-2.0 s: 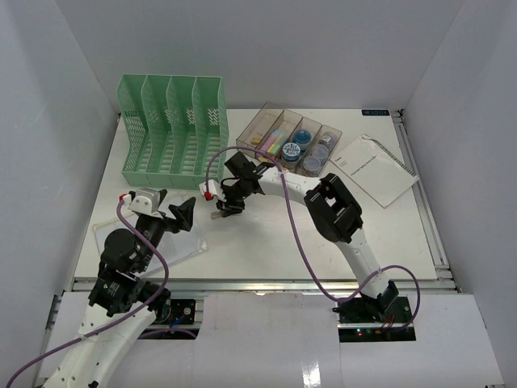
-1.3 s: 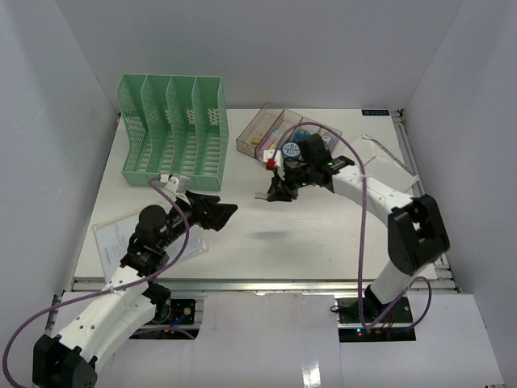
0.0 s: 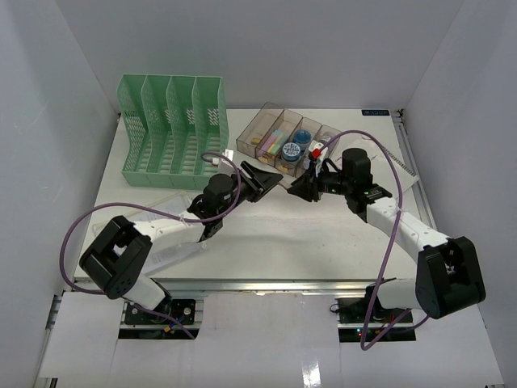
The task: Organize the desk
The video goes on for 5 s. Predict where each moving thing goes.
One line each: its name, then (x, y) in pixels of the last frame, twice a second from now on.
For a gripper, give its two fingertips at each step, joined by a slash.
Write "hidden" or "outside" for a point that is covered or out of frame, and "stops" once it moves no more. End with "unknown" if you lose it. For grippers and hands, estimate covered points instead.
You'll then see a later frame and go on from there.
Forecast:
small beige eraser: (286, 186) (287, 186) (287, 187) hidden hidden hidden hidden (258, 137) stops
robot's left gripper: (276, 182)/(282, 175) (285, 184)/(289, 180) (285, 182)/(287, 181) (257, 142)/(260, 141) (257, 130)/(260, 131) (251, 130)/(261, 133) (251, 133)/(272, 140) (233, 169)/(253, 182) (230, 172)/(250, 186) (233, 174)/(252, 189) (244, 179)/(259, 195)
robot's right gripper: (287, 189)/(290, 185) (288, 190)/(290, 185) (285, 196)/(293, 180) (297, 189)/(309, 169) (299, 188)/(312, 168) (306, 186)/(319, 166) (336, 181)/(354, 167) (349, 179)/(369, 167) (350, 182)/(368, 172) (356, 179)/(360, 176) (358, 191)/(360, 189)

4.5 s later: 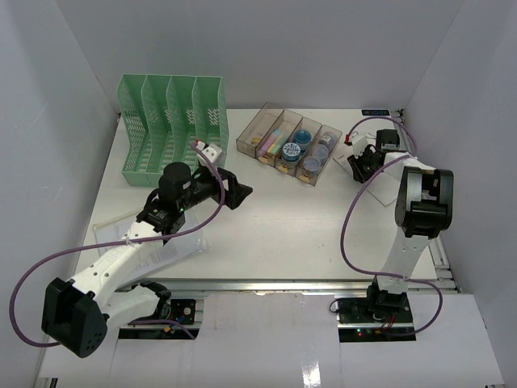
white spiral notebook: (376, 168) (375, 173) (373, 179) (372, 183) (371, 182) (370, 184) (364, 205) (359, 221) (352, 222) stops
robot's left gripper: (232, 174)/(251, 188) (243, 179)/(259, 194) (244, 179)/(259, 195) (243, 180)/(259, 195) (241, 180)/(257, 195) (241, 181)/(257, 195) (251, 187)/(262, 203) (264, 201)/(271, 215) (288, 204)/(296, 220) (305, 191)/(313, 207) (315, 192)/(322, 208)
robot's right gripper: (355, 179)/(361, 175) (358, 188)/(361, 185) (354, 193)/(363, 187) (356, 154)/(374, 141) (355, 157)/(370, 145) (362, 155)/(364, 153) (360, 173)/(361, 172) (354, 188)/(354, 187) (343, 191)/(344, 191) (341, 195)/(342, 195) (341, 195)/(341, 194)

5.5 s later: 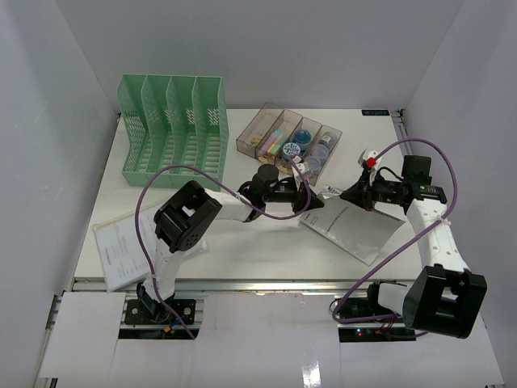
white spiral notebook: (351, 223) (341, 230) (336, 232) (333, 233) (334, 233) (337, 234) (335, 221) (331, 215) (330, 212) (331, 212) (322, 209)
robot's left gripper: (324, 203)/(324, 205) (317, 217)/(317, 217) (314, 218)/(314, 218) (311, 217)/(311, 217) (310, 217)/(310, 217) (289, 196)/(299, 217) (272, 225)/(283, 234) (289, 212)/(300, 219) (300, 203)/(310, 210) (308, 206)/(310, 208) (306, 210)/(306, 210)
robot's right gripper: (340, 195)/(340, 195) (336, 202)/(345, 186) (329, 214)/(334, 191) (321, 221)/(318, 199) (316, 215)/(316, 215) (319, 215)/(319, 214) (320, 199)/(320, 199) (318, 191)/(318, 190) (315, 189)/(316, 189) (315, 193)/(315, 192) (318, 192)/(321, 185)

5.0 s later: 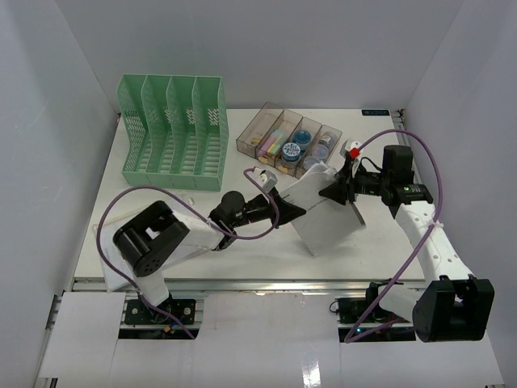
white spiral notebook: (322, 209) (295, 200) (242, 162) (211, 114) (187, 88) (203, 107) (208, 117) (208, 128) (207, 136) (201, 135) (200, 135)
robot's left gripper: (306, 210)/(306, 210) (281, 205)/(282, 206) (233, 169)/(234, 170) (205, 126)/(206, 127) (181, 94)/(182, 94) (195, 111)/(196, 111) (205, 119)/(206, 119) (202, 133)/(215, 135) (187, 139)/(209, 143) (187, 202)/(208, 203) (178, 202)/(202, 201)
robot's right gripper: (318, 192)/(321, 185) (322, 192)/(337, 172) (334, 191)/(352, 174) (333, 193)/(349, 176) (332, 195)/(348, 177) (331, 196)/(346, 180) (330, 198)/(345, 182) (328, 202)/(341, 184) (311, 216)/(318, 196) (287, 231)/(287, 207) (236, 234)/(242, 220)

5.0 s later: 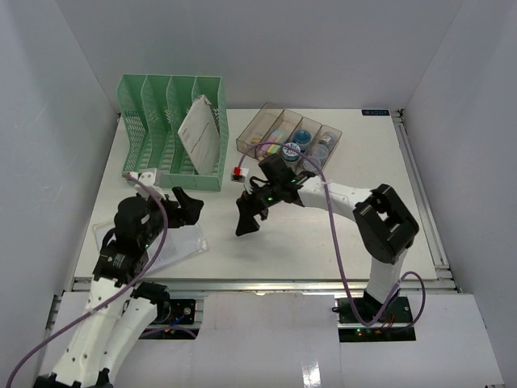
clear document pouch: (149, 240) (149, 240) (149, 240) (149, 240) (166, 238) (204, 239) (239, 221) (244, 218) (242, 217) (239, 194) (221, 147)
robot's left gripper: (178, 202)/(202, 201) (167, 207)/(190, 204) (164, 209)/(186, 205) (162, 211)/(184, 208) (183, 214)/(202, 214) (211, 205)/(229, 211) (254, 203)/(271, 219) (254, 199)/(274, 215) (262, 206)/(262, 207) (245, 196)/(245, 196) (206, 126)/(206, 126)
robot's right gripper: (235, 234)/(241, 220) (202, 236)/(215, 229) (195, 242)/(208, 241) (200, 248)/(203, 248) (222, 236)/(222, 236) (260, 201)/(261, 201) (273, 193)/(273, 193) (274, 191)/(274, 191) (274, 190)/(275, 190) (286, 212)/(281, 193) (305, 229)/(300, 202)

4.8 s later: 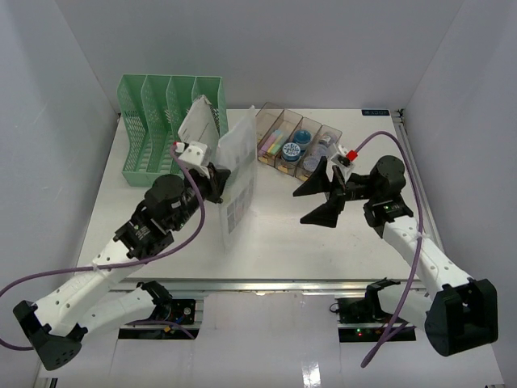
clear document pouch: (238, 176) (202, 114) (170, 67) (158, 62) (166, 81) (169, 97) (170, 103) (171, 110) (171, 117) (168, 117) (164, 119)
robot's left gripper: (228, 169)/(228, 169) (194, 87)/(195, 87) (149, 51)/(149, 51) (142, 45)/(142, 45) (159, 72)/(159, 72) (157, 108)/(157, 108) (163, 104)/(163, 104) (166, 112)/(166, 112) (150, 118)/(176, 122) (147, 130)/(174, 136) (193, 188)/(209, 199)
robot's right gripper: (299, 219)/(292, 194) (308, 230)/(305, 203) (311, 230)/(307, 202) (311, 230)/(308, 202) (311, 230)/(308, 202) (311, 230)/(307, 203) (311, 229)/(307, 202) (311, 230)/(308, 203) (313, 228)/(310, 201) (323, 213)/(328, 189) (338, 198)/(355, 184)

